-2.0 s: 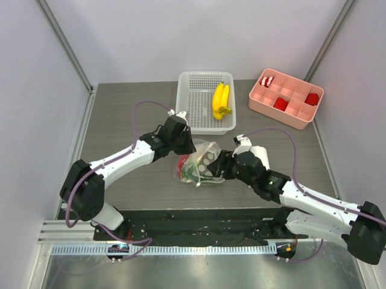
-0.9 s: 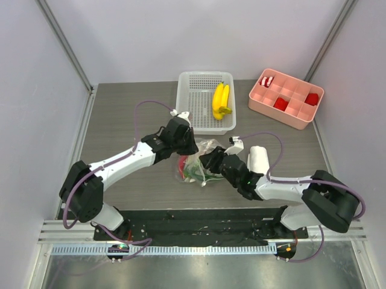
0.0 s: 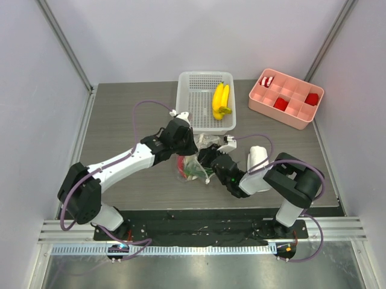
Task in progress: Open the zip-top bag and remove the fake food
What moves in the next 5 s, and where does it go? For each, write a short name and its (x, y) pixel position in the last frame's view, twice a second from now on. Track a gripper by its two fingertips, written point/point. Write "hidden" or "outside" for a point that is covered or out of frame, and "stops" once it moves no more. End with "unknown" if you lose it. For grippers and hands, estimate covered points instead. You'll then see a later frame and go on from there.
clear dotted zip-top bag: (198, 159) (199, 160) (199, 165) (203, 165) (200, 166) (183, 162) (158, 148) stops
fake green onion: (200, 166) (201, 167) (203, 170) (201, 164) (192, 148) (192, 111) (207, 89) (206, 104) (204, 101) (204, 108) (205, 112)
fake white radish: (189, 164) (189, 166) (188, 171) (198, 177) (201, 178) (186, 168) (156, 155) (161, 159) (159, 160) stops
fake red chili pepper: (181, 165) (181, 167) (182, 172) (192, 182) (193, 184) (176, 174) (145, 161) (153, 159) stops
robot's left gripper: (197, 150)/(197, 150) (194, 147)/(194, 147) (188, 140)/(188, 140) (186, 142)/(186, 142) (186, 151)/(186, 151) (170, 146)/(170, 146) (151, 126)/(151, 126) (155, 127)/(155, 127) (149, 129)/(149, 129) (148, 128)/(148, 128) (153, 130)/(153, 130)
robot's right gripper: (196, 149)/(198, 150) (196, 155)/(196, 155) (197, 164)/(197, 164) (203, 164)/(204, 164) (181, 138)/(182, 138) (184, 103)/(184, 103) (202, 78)/(203, 78) (201, 94)/(201, 94) (201, 94)/(201, 94) (189, 88)/(201, 92) (193, 106)/(209, 107)

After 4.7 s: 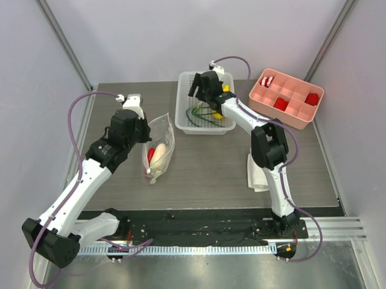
clear dotted zip-top bag: (159, 148) (159, 148) (159, 149) (159, 150) (161, 153) (163, 158) (174, 158) (177, 163) (172, 170) (171, 172) (173, 165)
fake white radish: (157, 157) (158, 158) (158, 159) (158, 159) (156, 160) (155, 162) (167, 162) (174, 171) (172, 180) (171, 179) (172, 168)
fake red chili pepper: (150, 160) (150, 160) (150, 160) (150, 161) (148, 165) (148, 170) (162, 171) (170, 179) (167, 188) (166, 189) (170, 185)
robot's left gripper: (150, 128)/(150, 128) (153, 130)/(153, 130) (153, 130)/(153, 130) (152, 130)/(152, 130) (157, 132)/(157, 132) (158, 135)/(158, 135) (183, 138)/(183, 138) (173, 147)/(173, 147) (158, 158)/(158, 158) (156, 159)/(156, 159) (153, 150)/(153, 150)
robot's right gripper: (190, 91)/(205, 96) (187, 120)/(199, 120) (165, 139)/(170, 139) (155, 135)/(159, 135) (157, 138)/(161, 139) (159, 150)/(166, 152) (173, 143)/(183, 143) (168, 160)/(181, 157) (162, 174)/(174, 168) (159, 176)/(169, 171) (167, 167)/(176, 161)

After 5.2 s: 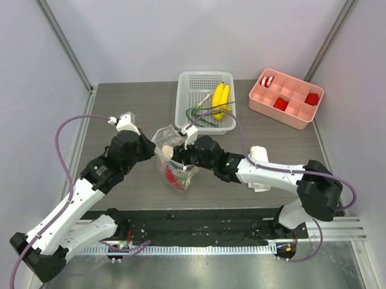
clear dotted zip-top bag: (176, 159) (179, 156) (178, 149) (175, 139) (180, 147) (182, 167) (185, 171) stops
fake white radish: (173, 159) (174, 153) (171, 142) (168, 127) (169, 141) (174, 161) (181, 173) (183, 175) (183, 175) (183, 174) (181, 149)
fake red chili pepper: (173, 180) (179, 176) hidden (170, 145) (180, 159) (177, 182) (177, 185) (179, 187) (179, 187) (177, 187) (179, 189)
robot's left gripper: (153, 144)/(154, 144) (159, 143)/(159, 143) (164, 145)/(164, 145) (164, 142)/(164, 142) (161, 144)/(162, 144) (165, 162)/(165, 162) stops
robot's right gripper: (168, 163)/(177, 157) (169, 160)/(176, 151) (164, 147)/(171, 139) (163, 124)/(170, 122) (163, 140)/(172, 137) (169, 164)/(177, 164) (167, 165)/(183, 161) (168, 167)/(186, 159) (167, 162)/(184, 155) (172, 166)/(182, 160) (174, 144)/(185, 138)

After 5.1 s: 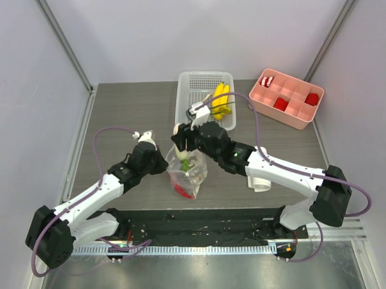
clear dotted zip-top bag: (187, 172) (185, 166) (183, 165) (182, 165) (183, 167) (182, 171) (179, 176) (186, 171) (185, 169) (180, 171) (178, 175)
fake white radish: (181, 146) (196, 99) (194, 112) (190, 113) stops
fake red chili pepper: (180, 190) (178, 187) (177, 187) (176, 186) (176, 187) (174, 189) (172, 193) (183, 189) (185, 186) (181, 186) (181, 190)
robot's left gripper: (167, 163)/(167, 163) (166, 155)/(166, 155) (165, 153)/(165, 153) (164, 153)/(164, 153) (166, 152)/(166, 152) (168, 152)/(168, 152) (163, 159)/(163, 159) (164, 160)/(164, 160) (163, 159)/(163, 159) (158, 165)/(158, 165) (158, 164)/(158, 164)
robot's right gripper: (174, 136)/(186, 131) (191, 82)/(204, 80) (188, 97)/(207, 94) (185, 119)/(194, 117) (177, 154)/(181, 154) (174, 168)/(177, 168) (172, 178)/(178, 176) (184, 162)/(192, 159) (179, 167)/(188, 164) (178, 177)/(185, 174) (173, 185)/(182, 181)

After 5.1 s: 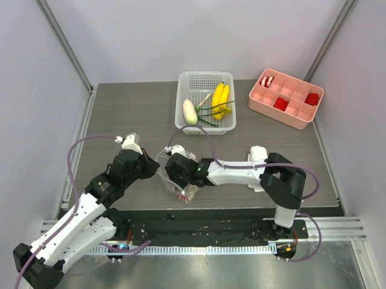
clear dotted zip-top bag: (178, 176) (176, 175) (179, 175) (184, 174) (187, 168) (185, 162) (188, 157) (188, 157) (187, 160) (185, 162) (186, 165)
fake red chili pepper: (181, 191) (179, 189) hidden (183, 175) (182, 169) (179, 169) (180, 162) (182, 160) (187, 163) (196, 163) (205, 162)
robot's left gripper: (158, 164)/(158, 164) (157, 164)/(157, 164) (154, 161)/(154, 161) (157, 157)/(157, 157) (153, 157)/(169, 157) (159, 174)/(173, 170) (165, 171)/(175, 171) (171, 168)/(177, 167) (166, 165)/(166, 165) (163, 169)/(164, 169) (160, 172)/(160, 172)
robot's right gripper: (173, 185)/(182, 181) (172, 184)/(178, 181) (181, 181)/(186, 178) (182, 177)/(187, 173) (179, 169)/(184, 168) (174, 165)/(177, 165) (176, 154)/(177, 156) (176, 157)/(177, 159) (180, 160)/(183, 160) (191, 162)/(195, 160) (198, 163)/(201, 160)

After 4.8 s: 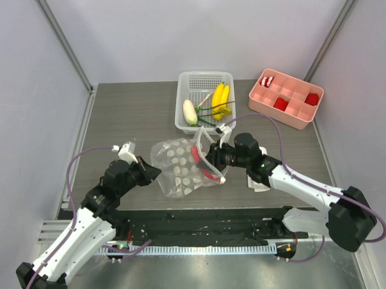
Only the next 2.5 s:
clear dotted zip-top bag: (187, 164) (186, 167) (183, 168) (179, 167) stops
fake red chili pepper: (202, 164) (207, 159) (204, 139) (196, 110) (200, 111) (201, 117)
robot's left gripper: (160, 170)/(160, 170) (161, 174)/(161, 174) (158, 176)/(158, 176) (149, 168)/(151, 167) (139, 164)/(158, 157) (172, 169)/(189, 170)
robot's right gripper: (198, 164)/(201, 162) (195, 159)/(198, 156) (204, 140)/(208, 138) (193, 103)/(198, 103) (194, 106)/(208, 105) (206, 119)/(226, 119)

